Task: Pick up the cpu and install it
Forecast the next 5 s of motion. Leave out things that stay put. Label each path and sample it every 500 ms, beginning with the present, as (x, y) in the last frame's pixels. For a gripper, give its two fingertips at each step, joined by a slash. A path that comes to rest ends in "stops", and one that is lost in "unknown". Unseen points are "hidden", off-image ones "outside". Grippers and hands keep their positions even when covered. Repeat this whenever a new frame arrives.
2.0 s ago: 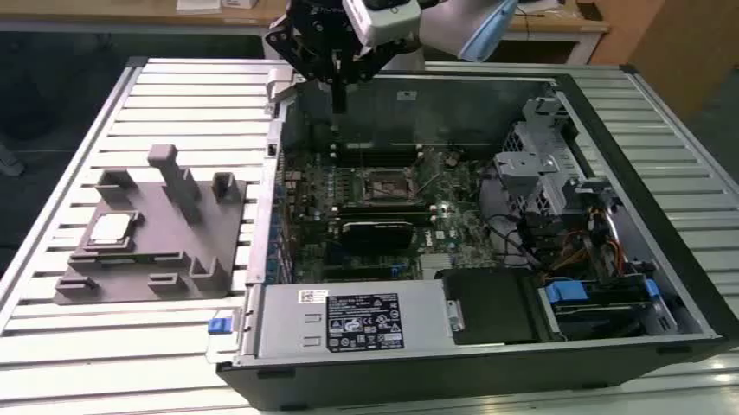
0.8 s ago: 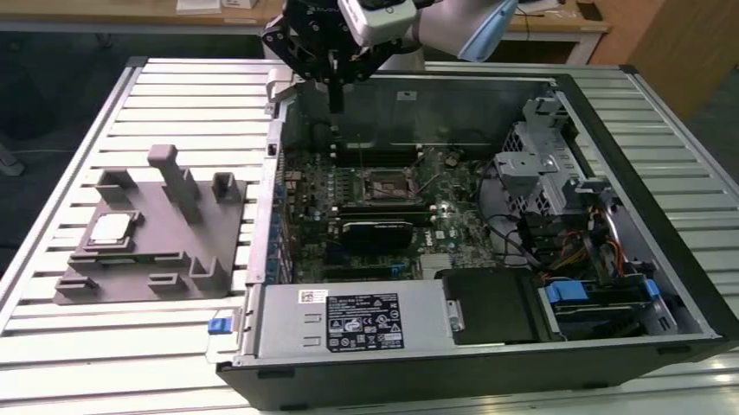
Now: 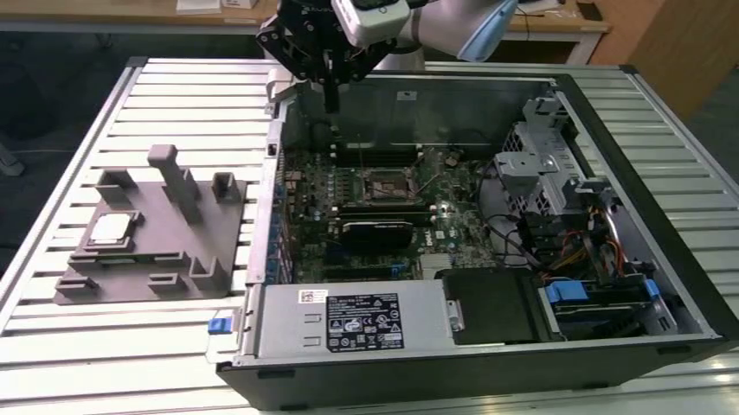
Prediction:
gripper: (334, 129)/(334, 129) (330, 129)/(329, 129) (324, 129)/(324, 129) (318, 130)/(318, 130) (313, 130)/(312, 130) (307, 131)/(306, 131) (301, 131)/(301, 131) (296, 132)/(295, 132) (291, 132)/(291, 132) (286, 133)/(285, 133) (280, 133)/(280, 133)

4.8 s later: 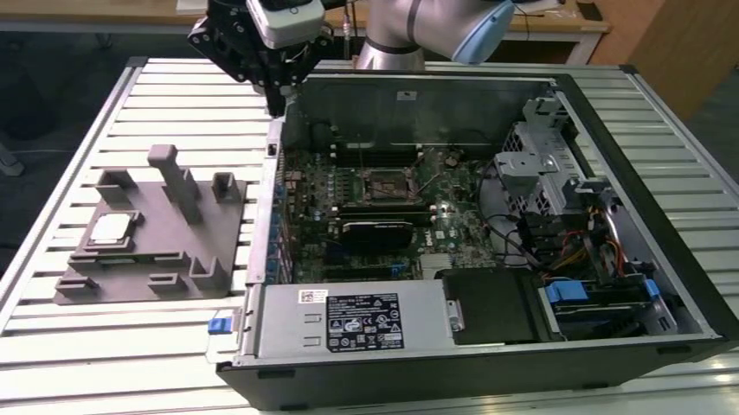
gripper: (283, 133)/(282, 133) (278, 133)/(277, 133) (273, 134)/(273, 134) (269, 134)/(268, 134) (264, 135)/(263, 135) (258, 136)/(258, 136) (252, 136)/(251, 136) (246, 137)/(246, 137) (240, 138)/(240, 138) (234, 138)/(233, 138) (227, 139)/(227, 139)

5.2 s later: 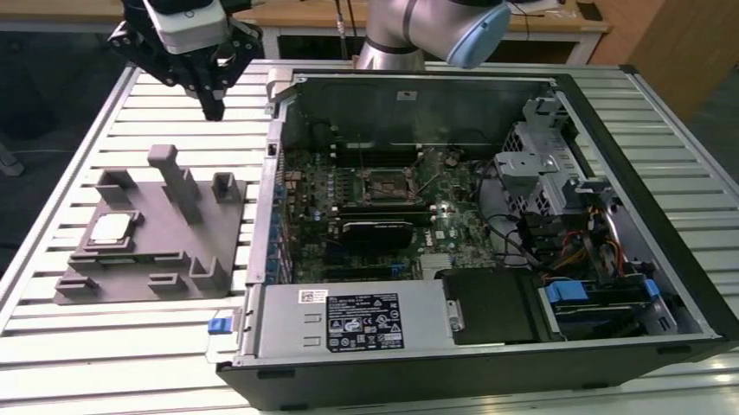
gripper: (224, 139)/(224, 139) (217, 140)/(217, 140) (211, 141)/(211, 141) (206, 141)/(205, 141) (200, 142)/(200, 142) (195, 143)/(195, 143) (189, 143)/(189, 143) (183, 144)/(183, 144) (177, 145)/(176, 145) (172, 145)/(171, 145) (166, 146)/(166, 146)

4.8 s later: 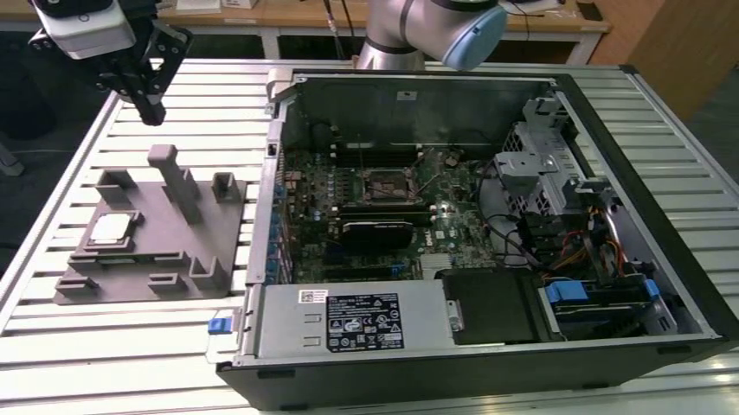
gripper: (168, 146)/(168, 146) (163, 146)/(162, 146) (157, 147)/(156, 147) (151, 148)/(151, 148) (146, 148)/(145, 148) (140, 149)/(140, 149) (135, 150)/(134, 150) (129, 151)/(129, 151) (123, 153)/(123, 153) (118, 159)/(117, 159) (113, 165)/(112, 165)

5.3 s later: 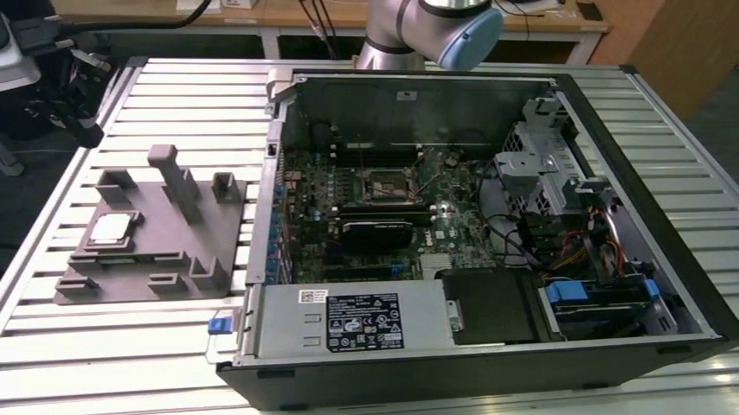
gripper: (109, 168)/(108, 168) (104, 174)/(103, 174) (102, 177)/(101, 177) (101, 180)/(100, 180) (101, 182)/(100, 182) (102, 185)/(102, 185) stops

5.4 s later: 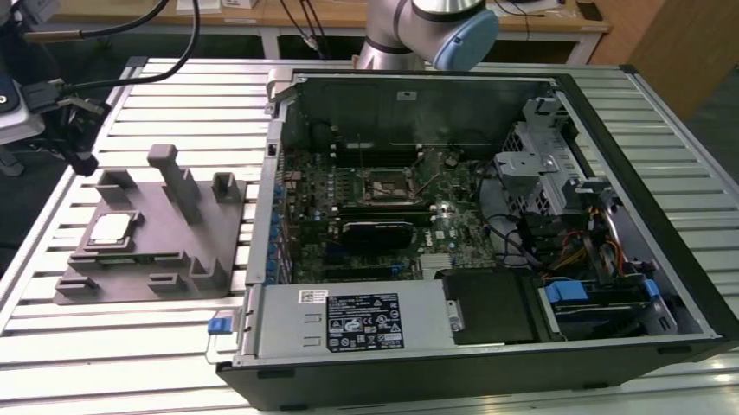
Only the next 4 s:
gripper: (105, 190)/(104, 190) (104, 191)/(104, 191) (103, 193)/(103, 193) (103, 195)/(102, 195) (104, 199)/(104, 199) (106, 204)/(105, 204) (107, 208)/(107, 208) (109, 212)/(108, 212) (111, 217)/(110, 217)

